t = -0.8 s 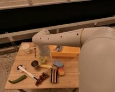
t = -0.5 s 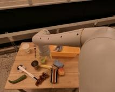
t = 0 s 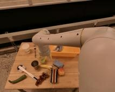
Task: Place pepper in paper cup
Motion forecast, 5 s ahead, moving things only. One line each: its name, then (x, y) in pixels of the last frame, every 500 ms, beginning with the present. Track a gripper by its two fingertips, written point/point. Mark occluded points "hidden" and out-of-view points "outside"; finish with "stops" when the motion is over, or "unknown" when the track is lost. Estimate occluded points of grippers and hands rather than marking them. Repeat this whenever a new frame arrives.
green pepper: (18, 80) (18, 80) (18, 80) (18, 80) (18, 80) (18, 80) (18, 80) (18, 80) (18, 79) (16, 77) (13, 68)
robot's right gripper: (40, 60)/(51, 59) (40, 60)/(51, 59) (40, 60)/(51, 59) (26, 64)/(37, 57) (16, 73)/(23, 62) (14, 84)/(17, 72) (15, 87)/(17, 75) (17, 85)/(19, 73) (19, 83)/(20, 76) (18, 79)/(19, 78) (15, 73)/(16, 71)

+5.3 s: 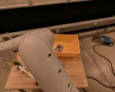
green pepper: (12, 62) (14, 48) (15, 47) (17, 45) (22, 44) (25, 43) (25, 41) (24, 40) (23, 40) (23, 41) (23, 42)
robot's right gripper: (14, 64)/(15, 63) (16, 52)/(17, 51) (17, 50)/(18, 49) (19, 49)/(20, 48) (25, 47)/(26, 46) (26, 45)/(26, 44) (26, 43)/(27, 42) (24, 41)/(25, 40) (22, 42)/(24, 40) (19, 45)/(26, 39) (19, 47)/(27, 40)

